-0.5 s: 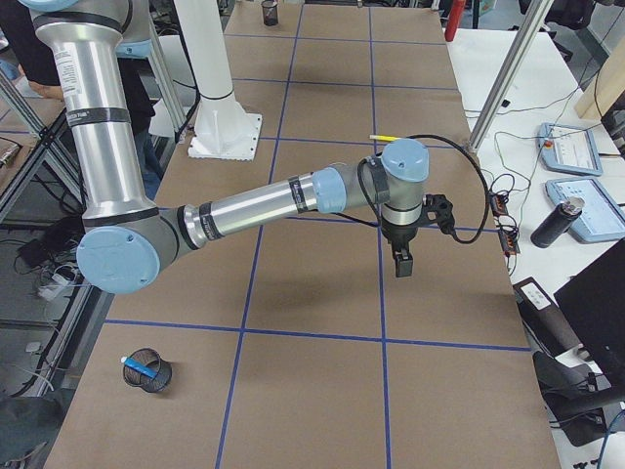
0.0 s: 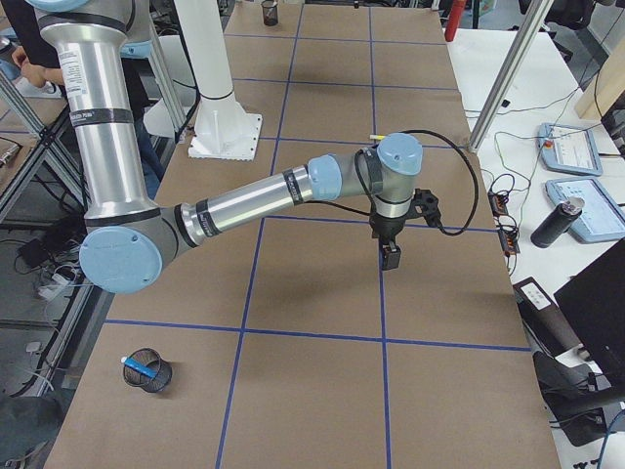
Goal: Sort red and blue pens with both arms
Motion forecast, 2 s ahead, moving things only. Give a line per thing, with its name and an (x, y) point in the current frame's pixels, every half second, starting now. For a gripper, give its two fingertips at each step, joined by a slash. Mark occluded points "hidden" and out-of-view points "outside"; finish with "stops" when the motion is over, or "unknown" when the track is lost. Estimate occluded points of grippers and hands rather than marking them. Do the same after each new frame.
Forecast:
robot's right gripper: (374, 239)/(384, 268) (364, 245)/(373, 274) (359, 248)/(368, 277) stops

